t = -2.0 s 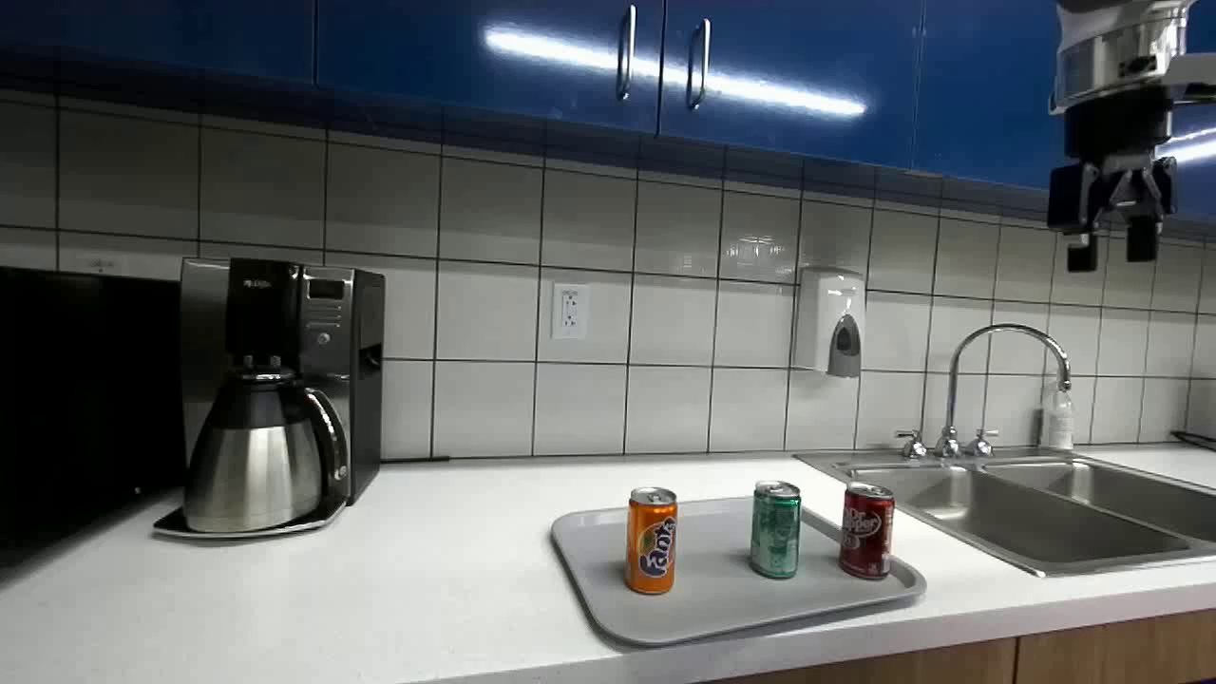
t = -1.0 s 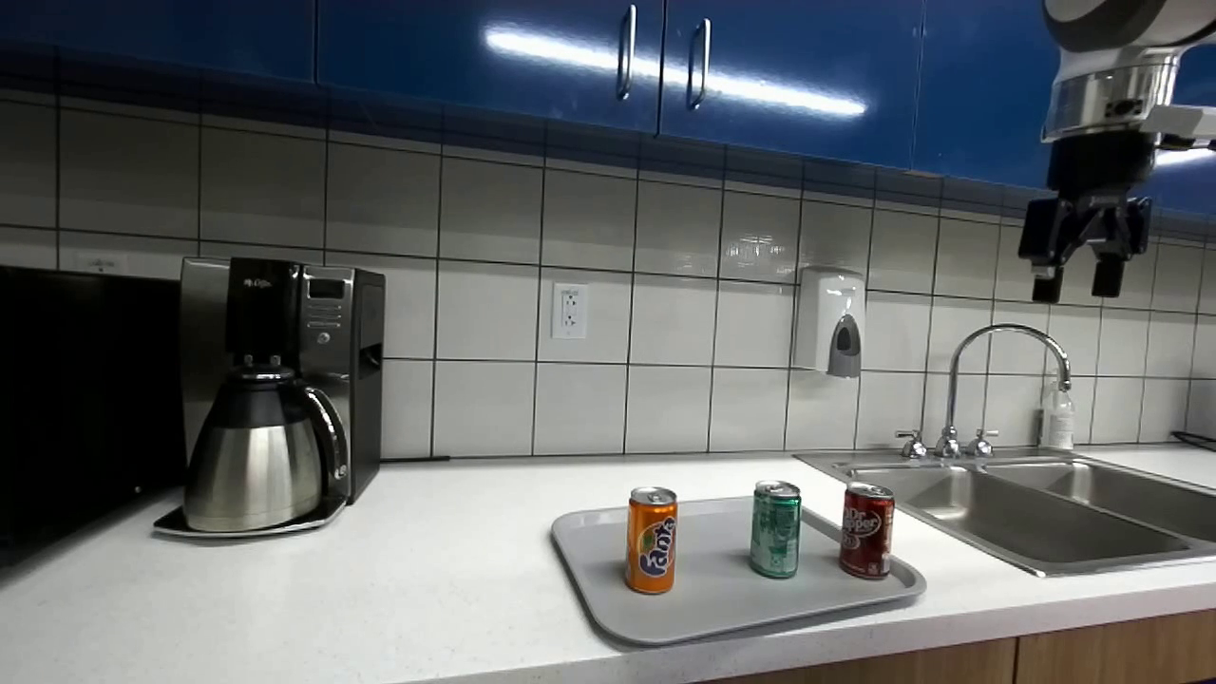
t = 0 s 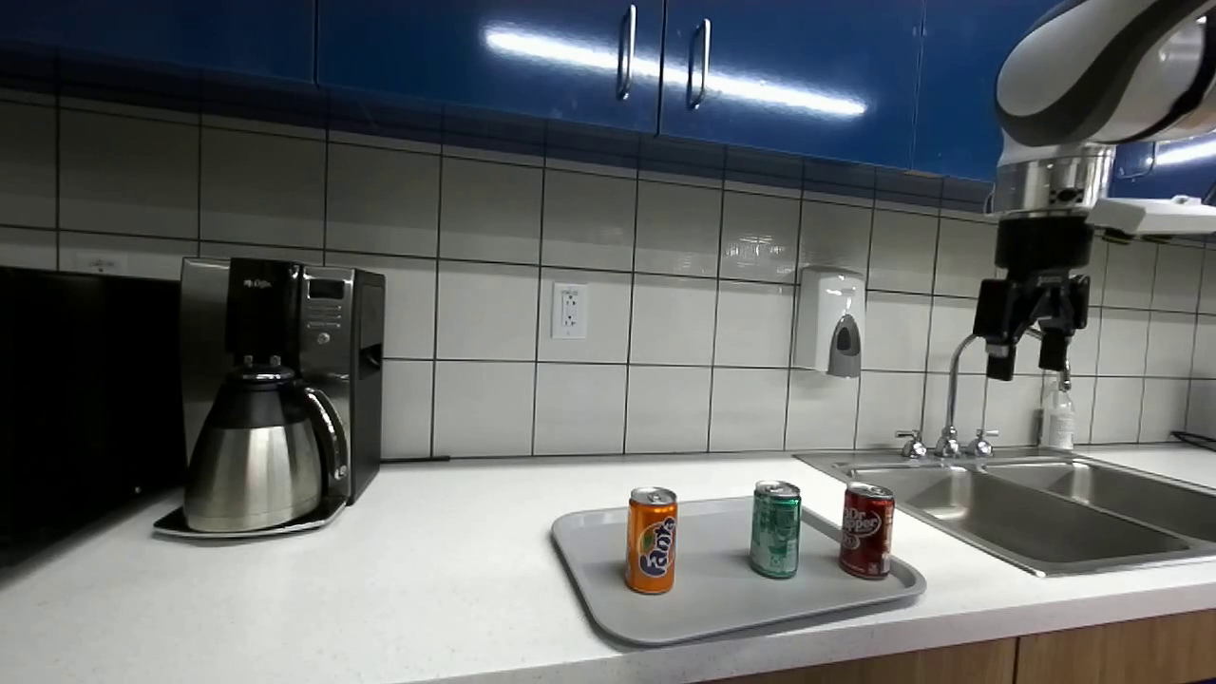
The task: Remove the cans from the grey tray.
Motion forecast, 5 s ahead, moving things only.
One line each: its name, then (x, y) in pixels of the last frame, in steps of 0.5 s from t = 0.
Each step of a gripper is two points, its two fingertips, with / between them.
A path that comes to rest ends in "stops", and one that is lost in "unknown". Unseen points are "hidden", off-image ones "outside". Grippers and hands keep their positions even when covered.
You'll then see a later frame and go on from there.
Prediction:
gripper: (1046, 368)/(1004, 379) (1009, 403)/(965, 418) (985, 442)/(939, 458) (969, 471)/(924, 489) (956, 490)/(913, 509) (934, 500)/(890, 518) (913, 501)/(867, 517) (893, 506)/(845, 521) stops

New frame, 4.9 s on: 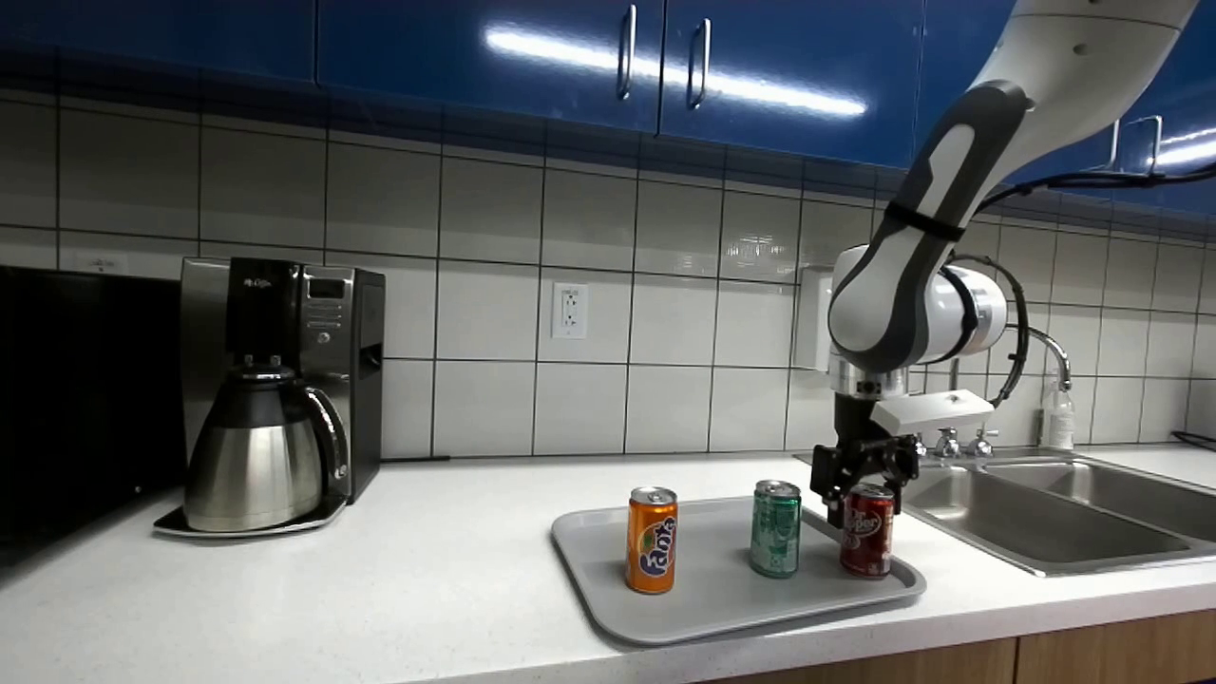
red Dr Pepper can: (866, 530) (866, 530) (872, 516) (878, 501) (887, 488) (914, 490) (931, 499) (932, 509) (931, 515) stops
gripper: (887, 511)/(839, 526) (882, 522)/(848, 532) (881, 521)/(848, 532) (879, 497)/(844, 505) (903, 483)/(867, 488) (932, 484)/(893, 488) (952, 495)/(913, 499) (950, 504)/(911, 508) (950, 511)/(911, 516) (953, 488)/(897, 493) (950, 447)/(895, 451)

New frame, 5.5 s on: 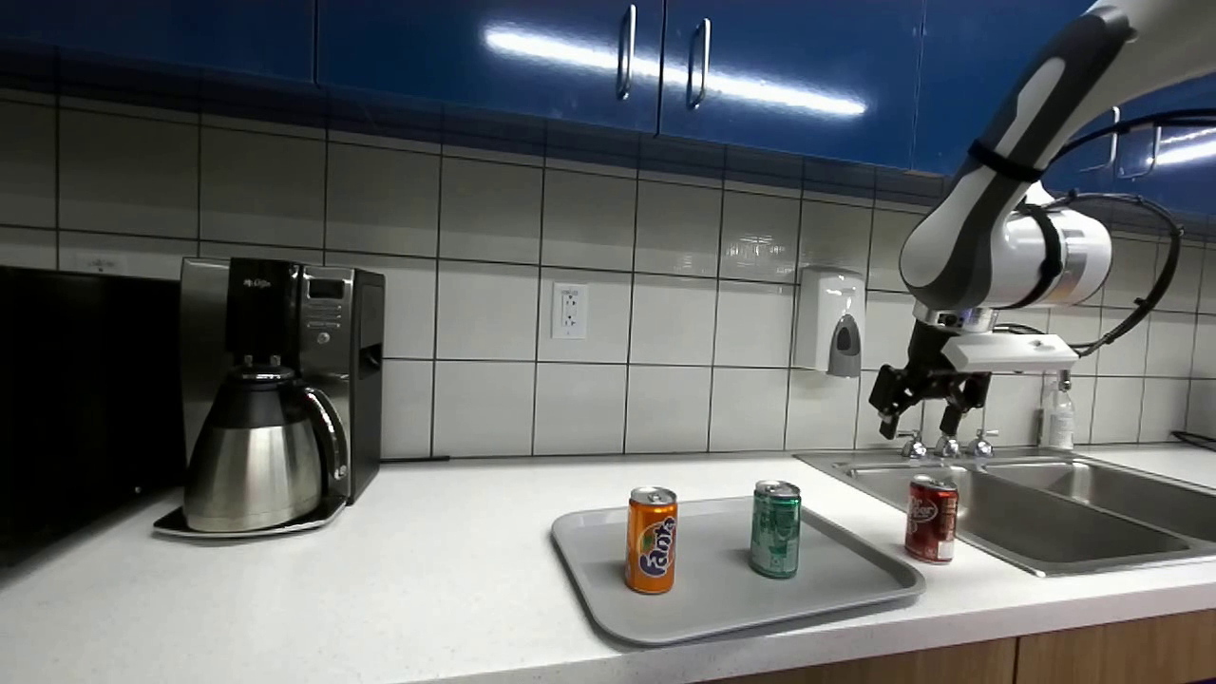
gripper: (943, 431)/(890, 437) (906, 424)/(856, 431) (864, 424)/(816, 432) (830, 430)/(785, 439) (820, 445)/(778, 457) (822, 461)/(784, 475) (819, 479)/(781, 496) (811, 497)/(774, 515) (802, 500)/(765, 518) (797, 505)/(760, 523) (789, 516)/(764, 528)

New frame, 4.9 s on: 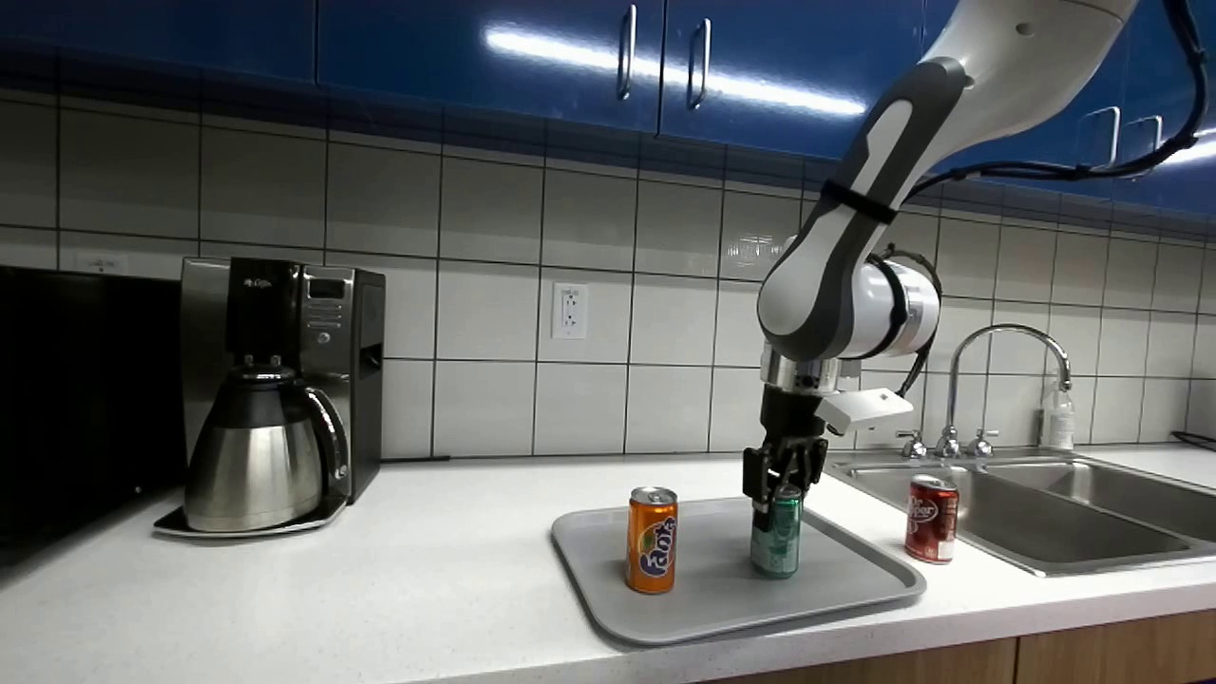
green soda can: (775, 530) (776, 522) (779, 509) (783, 485) (787, 454) (805, 429) (832, 420) (850, 418) (857, 429) (860, 447) (862, 462)
gripper: (790, 515)/(763, 528) (789, 514)/(764, 526) (791, 497)/(766, 508) (796, 477)/(770, 486) (800, 446)/(772, 453) (819, 422)/(791, 427) (847, 414)/(819, 419) (865, 412)/(837, 417) (869, 421)/(843, 427) (873, 440)/(847, 446) (876, 455)/(850, 462)

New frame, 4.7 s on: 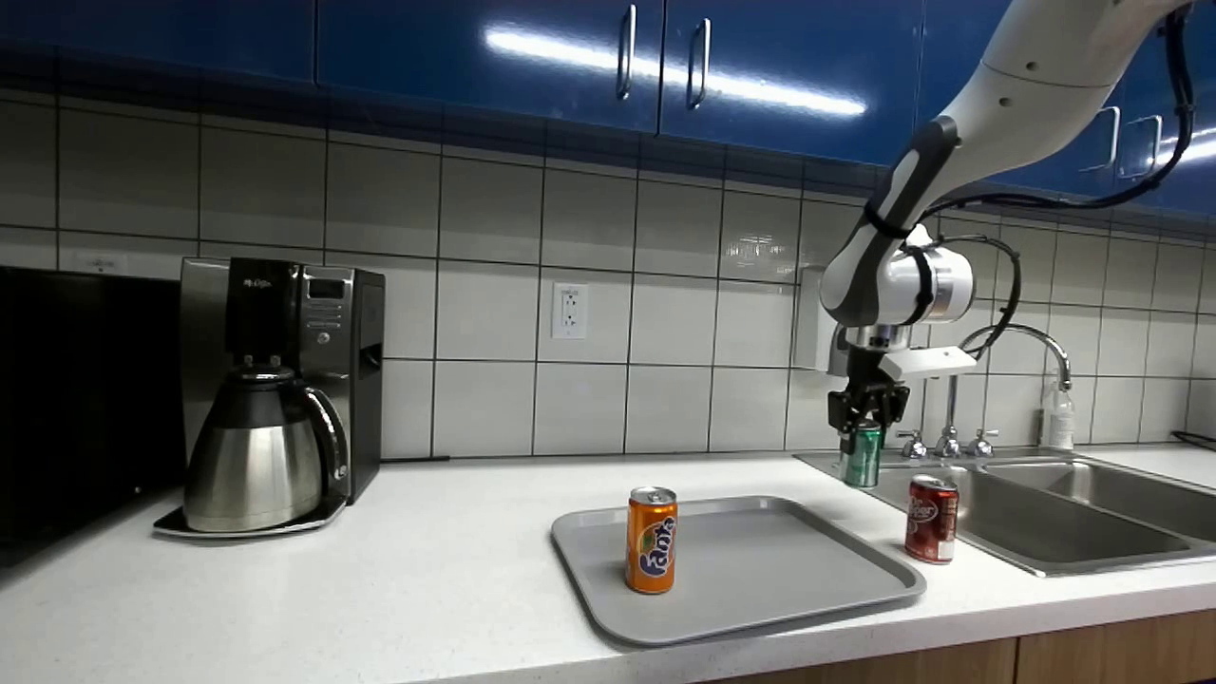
green soda can: (861, 454) (863, 467) (864, 475) (864, 480) stops
gripper: (875, 446)/(849, 453) (876, 458)/(851, 464) (877, 467)/(852, 474) (880, 469)/(851, 477) (887, 450)/(849, 459) (884, 427)/(848, 436) (876, 414)/(841, 424) (861, 409)/(827, 419) (845, 405)/(812, 417) (845, 406)/(812, 417) (801, 402)/(765, 417)

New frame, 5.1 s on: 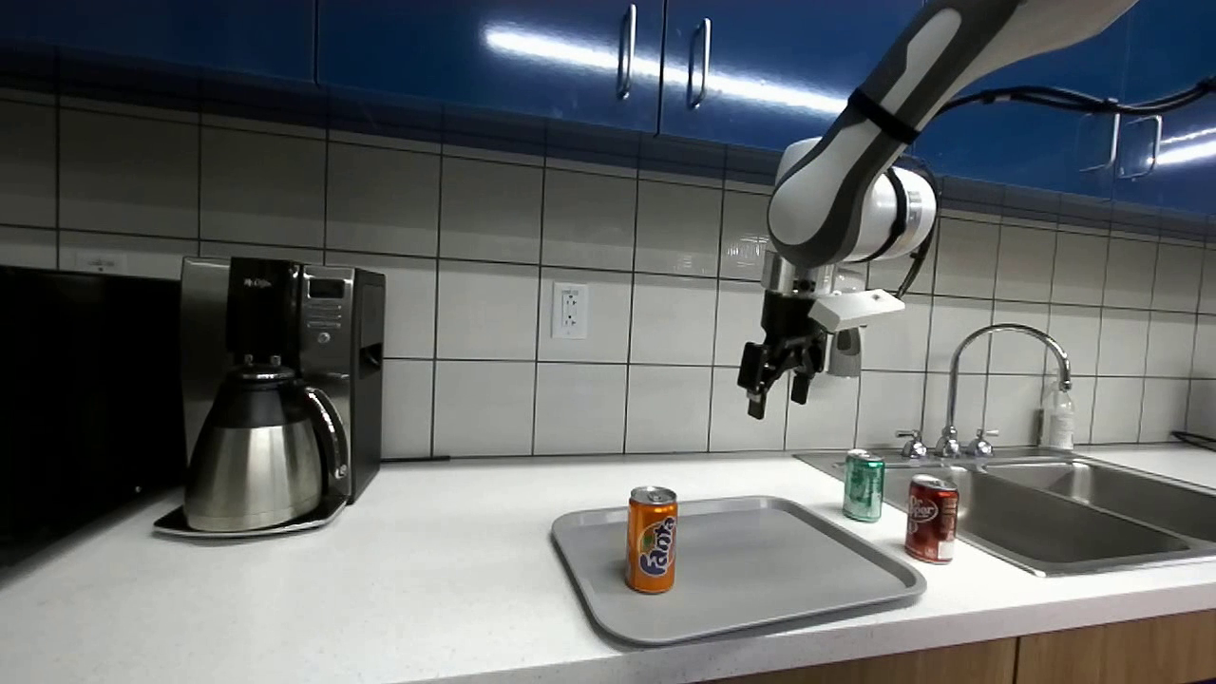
gripper: (794, 401)/(758, 417) (748, 397)/(705, 414) (707, 406)/(660, 422) (677, 419)/(630, 435) (655, 445)/(608, 463) (649, 468)/(603, 490) (658, 489)/(613, 513) (670, 509)/(625, 535) (674, 519)/(631, 545) (668, 528)/(638, 547) (662, 510)/(632, 527)

